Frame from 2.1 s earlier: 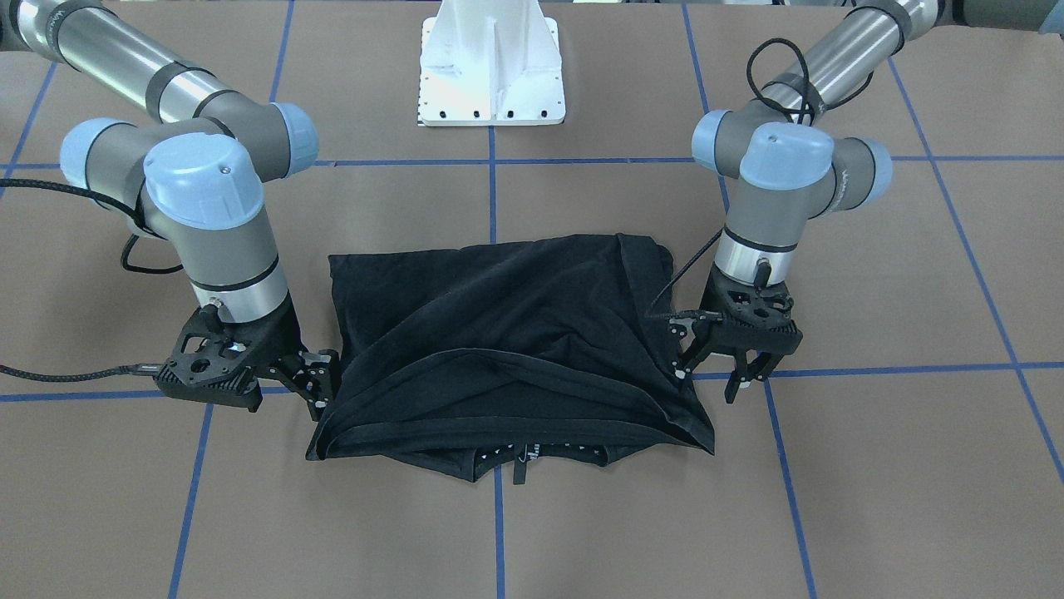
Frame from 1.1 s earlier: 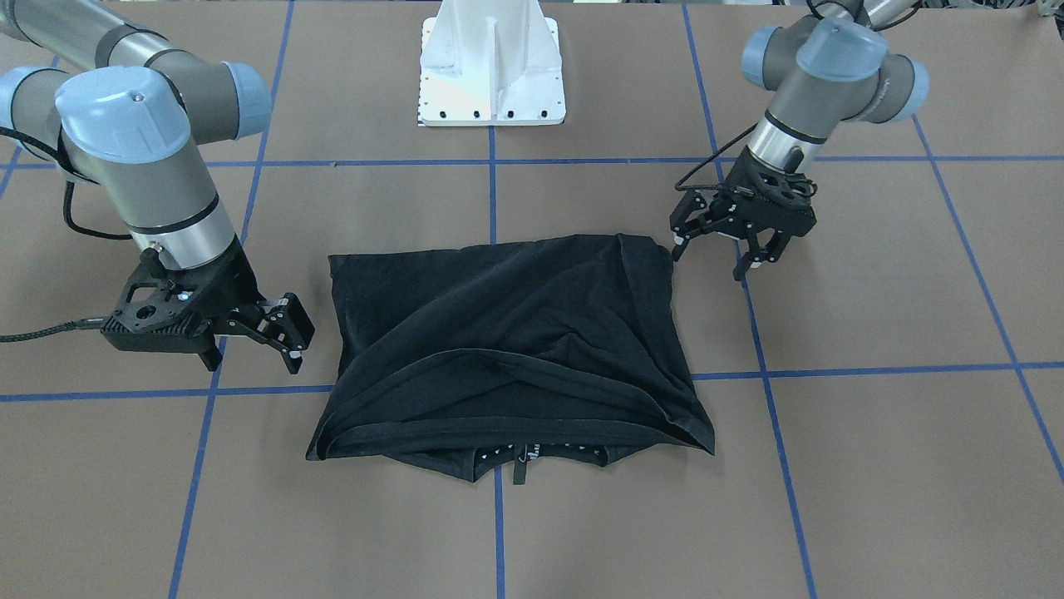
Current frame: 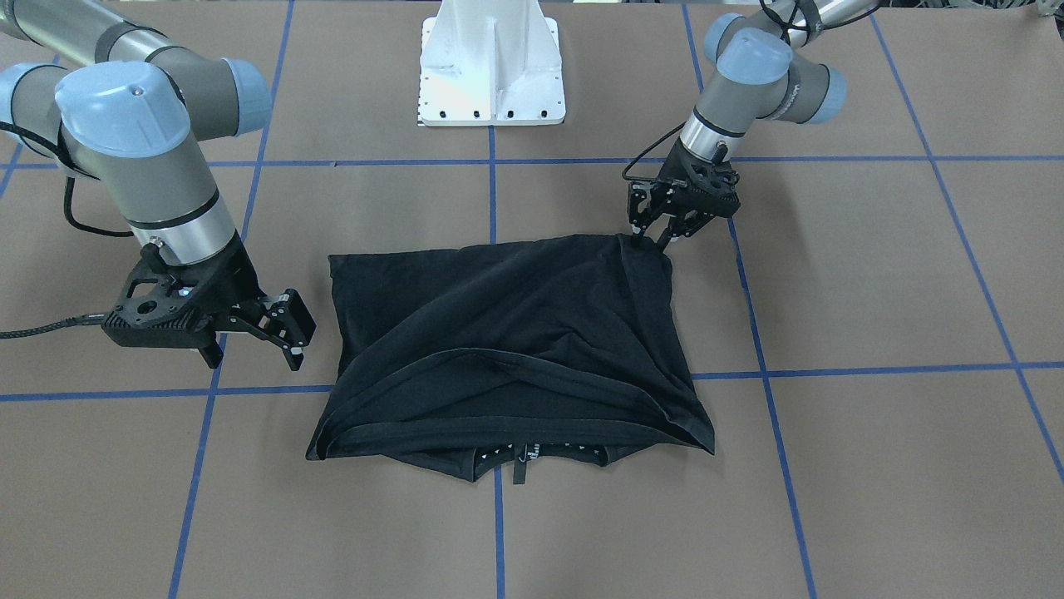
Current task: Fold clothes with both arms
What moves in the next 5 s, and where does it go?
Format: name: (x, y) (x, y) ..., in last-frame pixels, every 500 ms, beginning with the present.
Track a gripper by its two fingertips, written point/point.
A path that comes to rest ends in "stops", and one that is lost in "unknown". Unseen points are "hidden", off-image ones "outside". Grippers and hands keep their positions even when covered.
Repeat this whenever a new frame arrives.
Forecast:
black garment: (512, 356) (514, 359) (536, 369) (590, 391) (608, 410) (626, 428) (642, 444) stops
robot's left gripper: (653, 250)/(635, 246) (643, 245)/(642, 245) (696, 283)/(695, 283) (780, 396)/(779, 396) (813, 513)/(812, 512) (885, 510)/(837, 494) (909, 474)/(835, 447) (910, 465)/(837, 440) stops
robot's right gripper: (296, 366)/(221, 364) (299, 366)/(225, 364) (301, 366)/(227, 365) (308, 364)/(234, 363) (316, 359)/(243, 358) (371, 366)/(301, 364) (487, 417)/(422, 407) (519, 436)/(464, 429) (514, 444)/(468, 438) (515, 443)/(473, 438) (514, 441)/(481, 438)

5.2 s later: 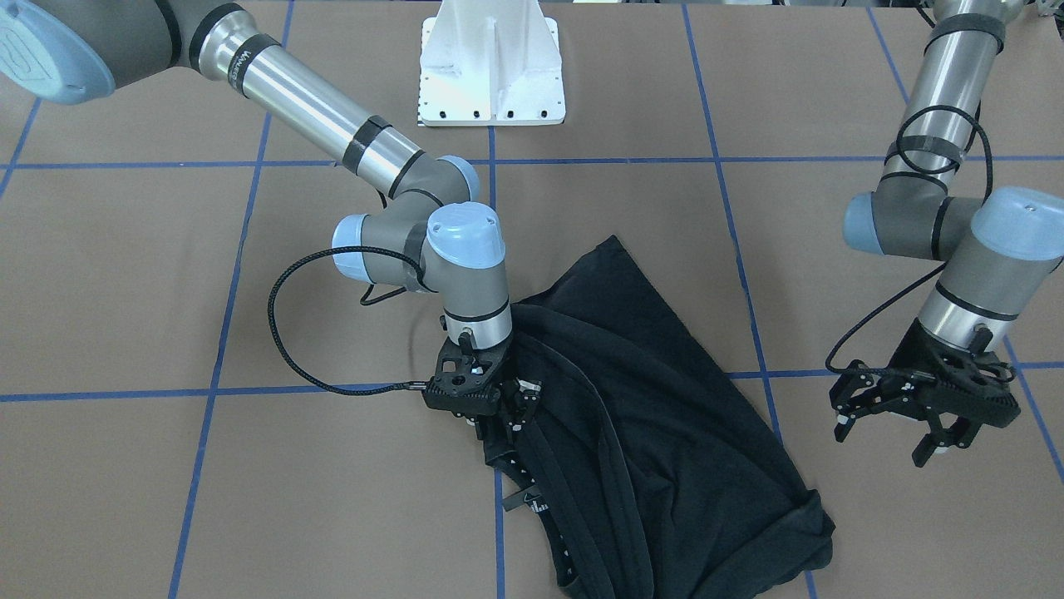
black garment: (642, 444) (642, 444) (642, 444) (634, 441) (594, 422) (555, 404) (540, 397) stops
robot's right gripper: (512, 441)/(482, 438) (509, 442)/(480, 439) (502, 442)/(484, 441) (493, 437)/(492, 437) (456, 360)/(455, 360) (424, 308)/(424, 308) (415, 307)/(413, 307) (458, 302)/(415, 302) (539, 328)/(484, 323) (532, 326)/(500, 322) (521, 325)/(512, 324)

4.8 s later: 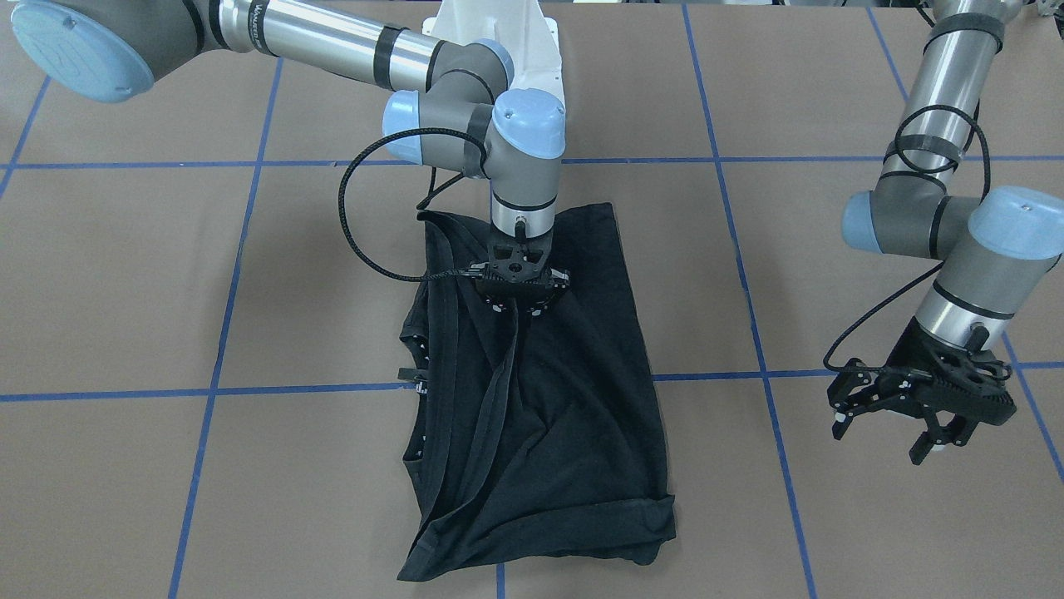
robot's right gripper: (527, 325)/(504, 323) (516, 324)/(516, 324) (497, 327)/(497, 327) (403, 317)/(403, 317) (382, 321)/(381, 320) (420, 306)/(379, 305) (459, 239)/(401, 235) (462, 215)/(424, 212) (451, 221)/(430, 220) (448, 229)/(426, 229) (454, 237)/(434, 237)

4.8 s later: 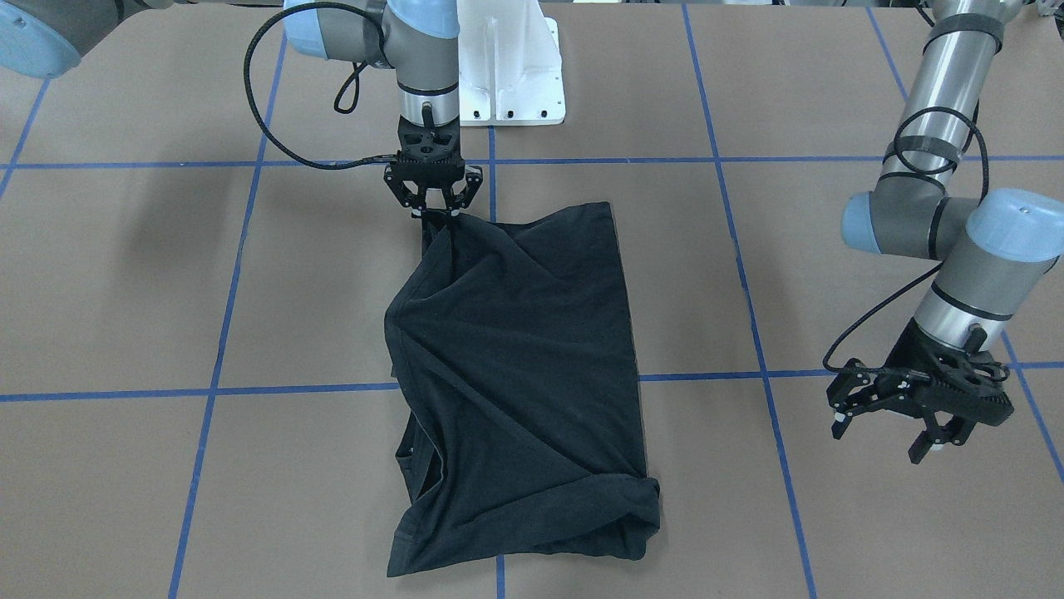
robot's left gripper: (907, 459)/(835, 436) (906, 459)/(835, 436) (906, 459)/(835, 436) (907, 459)/(835, 435) (907, 458)/(836, 435) (906, 458)/(835, 435) (906, 458)/(835, 435) (905, 458)/(834, 435) (904, 458)/(833, 434) (894, 455)/(821, 427) (887, 452)/(812, 421)
robot's right gripper: (449, 233)/(428, 233) (455, 241)/(436, 240) (453, 239)/(434, 239) (453, 239)/(431, 237) (445, 238)/(443, 238) (427, 232)/(427, 232) (388, 231)/(388, 231) (391, 226)/(386, 226) (418, 247)/(363, 245) (430, 340)/(363, 338) (429, 451)/(364, 445)

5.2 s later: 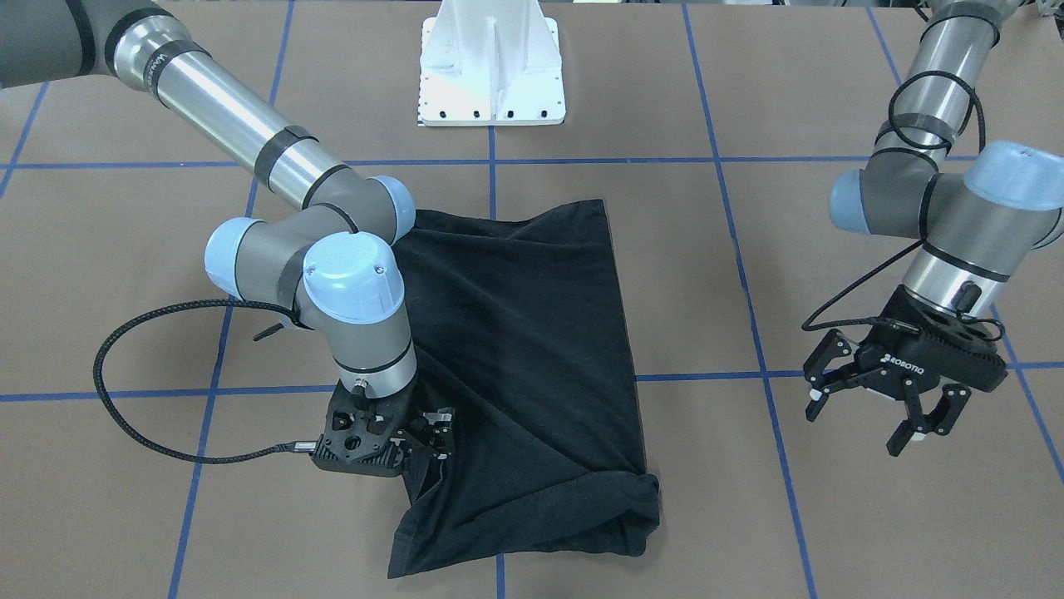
robot's left gripper: (886, 451)/(810, 419) (885, 451)/(809, 419) (883, 452)/(807, 419) (882, 451)/(805, 418) (882, 451)/(805, 418) (881, 451)/(805, 417) (879, 450)/(803, 417) (874, 448)/(799, 415) (788, 389)/(724, 360) (694, 253)/(644, 228) (640, 204)/(598, 192)
robot's right gripper: (436, 465)/(373, 458) (436, 482)/(395, 477) (447, 481)/(414, 477) (451, 473)/(422, 469) (436, 472)/(432, 472) (407, 476)/(407, 476) (364, 473)/(363, 473) (383, 476)/(348, 474) (372, 378)/(304, 378) (368, 247)/(307, 250) (381, 196)/(323, 201)

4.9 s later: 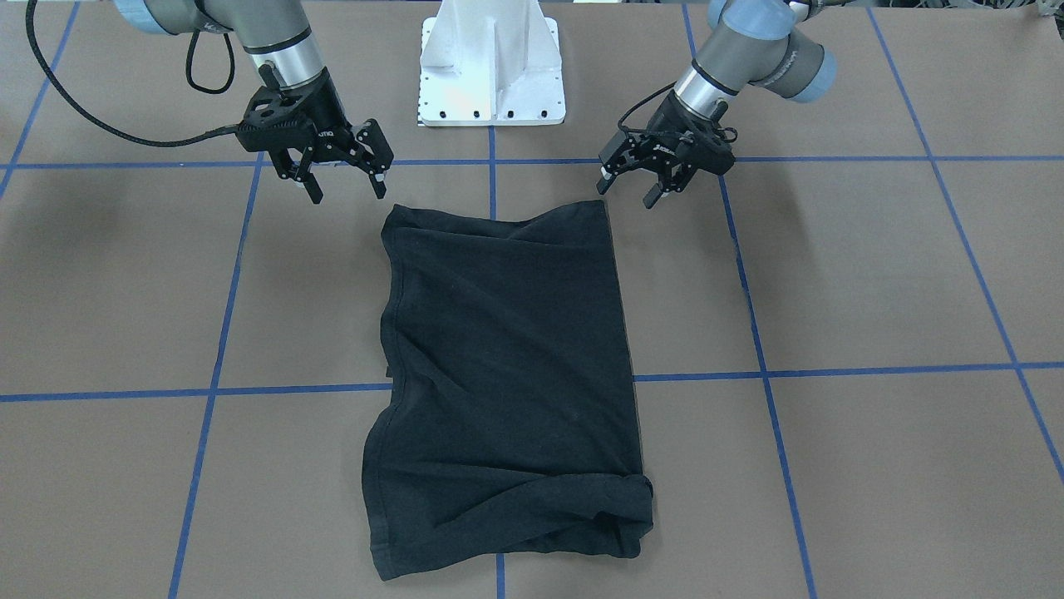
robot's left gripper: (645, 207)/(602, 193) (620, 200)/(586, 194) (601, 208)/(574, 204) (591, 210)/(574, 207) (582, 208)/(581, 207) stops
robot's right gripper: (381, 199)/(322, 204) (383, 192)/(325, 198) (383, 192)/(325, 198) (384, 192)/(326, 198) (389, 199)/(335, 200) (432, 203)/(387, 196) (450, 216)/(407, 207) (463, 235)/(419, 225) (460, 249)/(417, 237) (465, 257)/(425, 245) (465, 258)/(439, 249)

